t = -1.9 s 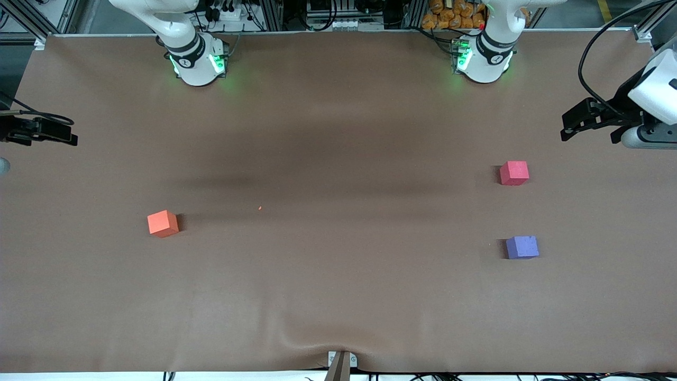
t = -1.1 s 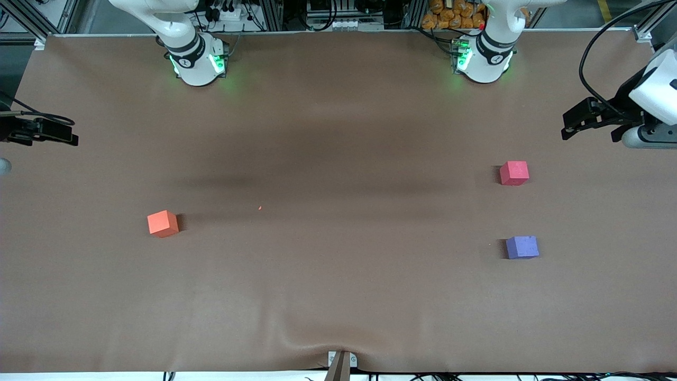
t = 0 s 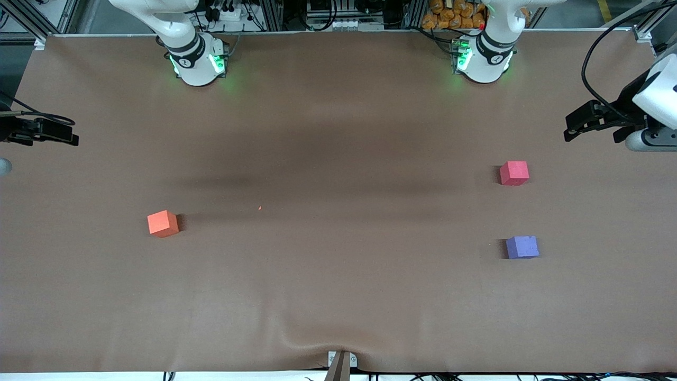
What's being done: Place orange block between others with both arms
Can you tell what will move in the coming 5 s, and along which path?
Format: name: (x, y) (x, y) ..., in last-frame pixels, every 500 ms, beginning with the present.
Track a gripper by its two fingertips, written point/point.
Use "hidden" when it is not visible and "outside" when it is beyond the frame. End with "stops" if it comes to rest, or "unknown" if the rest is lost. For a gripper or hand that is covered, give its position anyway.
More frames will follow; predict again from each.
orange block: (163, 223) (163, 223) (163, 223) (163, 223) (163, 223) (164, 224) (165, 224) (165, 232) (199, 236) (261, 217) (299, 204)
robot's left gripper: (567, 138)/(612, 139) (558, 143)/(602, 144) (550, 151)/(593, 153) (549, 159)/(590, 160) (550, 162)/(591, 162) (552, 162)/(594, 163) (557, 158)/(600, 158) (565, 144)/(610, 145) (564, 140)/(608, 139) (562, 141)/(606, 140) (529, 131)/(573, 133)
robot's right gripper: (34, 141)/(76, 141) (51, 158)/(90, 158) (88, 200)/(123, 199) (129, 229)/(158, 220) (142, 234)/(169, 223) (148, 231)/(174, 221) (153, 230)/(173, 220) (155, 233)/(168, 226) (187, 243)/(202, 236) (252, 221)/(267, 219) (294, 205)/(309, 203)

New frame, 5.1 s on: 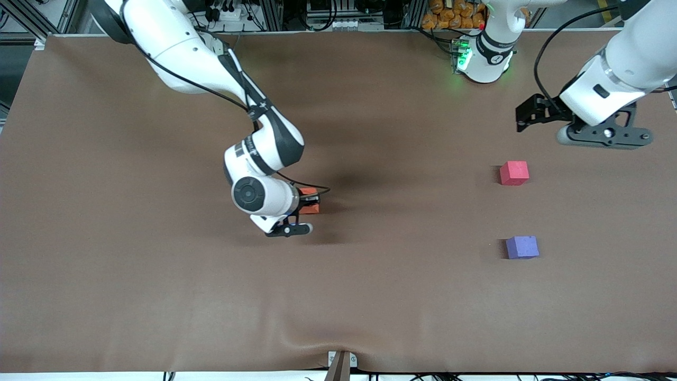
robot's left gripper: (519, 129)/(561, 132) (500, 148)/(538, 152) (481, 179)/(516, 184) (423, 201)/(456, 201) (353, 186)/(385, 186) (324, 187)/(353, 183) (311, 185)/(338, 178) (300, 188)/(327, 181) (304, 191)/(331, 187) (301, 192)/(328, 191) (305, 195)/(332, 196)
robot's right gripper: (300, 203)/(315, 201) (312, 196)/(326, 195) (309, 199)/(330, 197) (300, 205)/(326, 204) (278, 217)/(305, 218) (234, 226)/(261, 225) (201, 233)/(229, 235) (135, 205)/(166, 208) (75, 173)/(113, 174) (43, 160)/(85, 160) (38, 155)/(81, 155)

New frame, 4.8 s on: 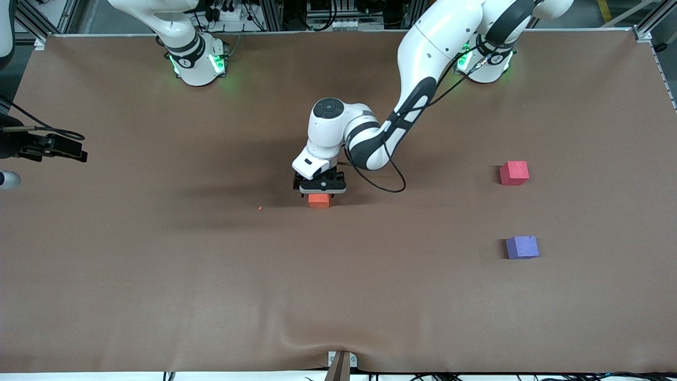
orange block: (319, 196) (319, 196) (327, 205) (347, 215) (375, 219) (409, 219) (445, 214) hidden (537, 208) (537, 206) (529, 209)
robot's left gripper: (303, 194)/(330, 194) (308, 197)/(329, 198) (316, 205)/(333, 206) (338, 215)/(355, 218) (360, 217)/(378, 223) (394, 217)/(412, 224) (445, 202)/(467, 205) (507, 204)/(529, 202) (523, 211)/(542, 207) (527, 208)/(545, 205) (518, 212)/(535, 211)

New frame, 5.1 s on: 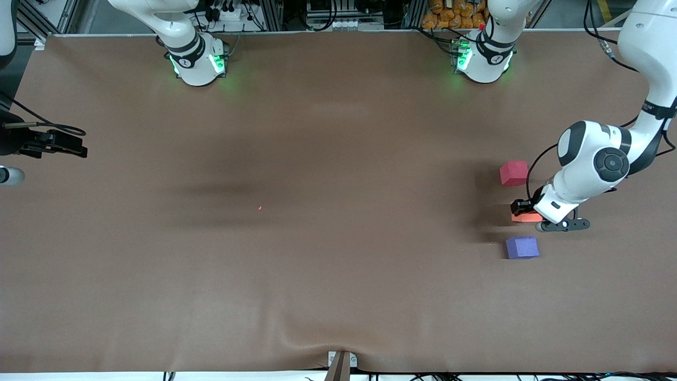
robot's right gripper: (43, 154)/(85, 153) (43, 154)/(85, 153) (43, 154)/(85, 153) (42, 154)/(84, 153) (42, 154)/(84, 153) (42, 154)/(84, 153) (41, 154)/(83, 153) (41, 154)/(83, 153) (41, 154)/(83, 153) (34, 144)/(77, 144) (33, 143)/(76, 143)

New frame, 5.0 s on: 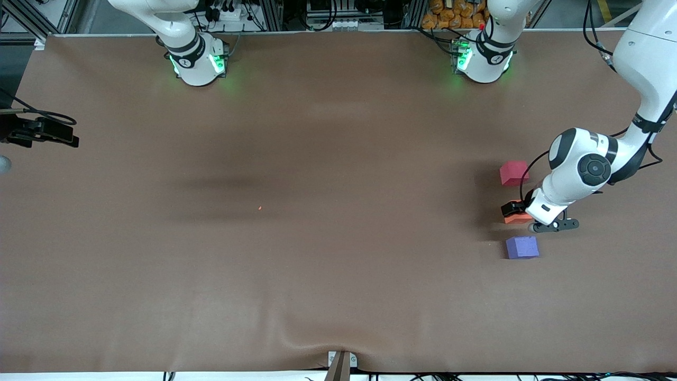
robot's left gripper: (506, 215)/(533, 212) (503, 215)/(532, 212) (503, 213)/(535, 211) (504, 212)/(538, 210) (514, 203)/(551, 204) (512, 181)/(552, 183) (519, 175)/(559, 178) (534, 171)/(575, 174) (544, 162)/(586, 165) (570, 168)/(612, 173) (575, 172)/(615, 176)

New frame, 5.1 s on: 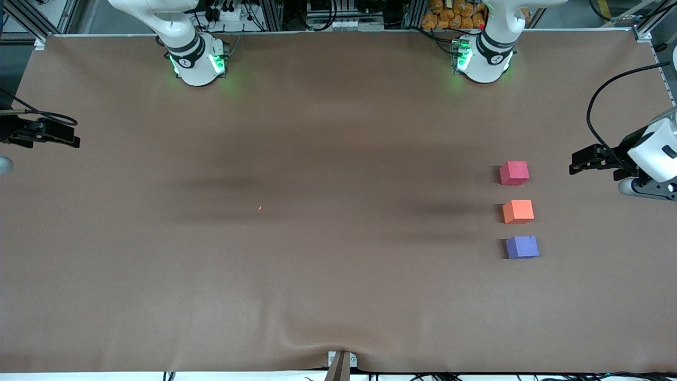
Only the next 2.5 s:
robot's left gripper: (572, 172)/(613, 177) (563, 166)/(604, 173) (554, 149)/(596, 153) (556, 153)/(597, 156) (562, 155)/(603, 157) (561, 155)/(602, 157)

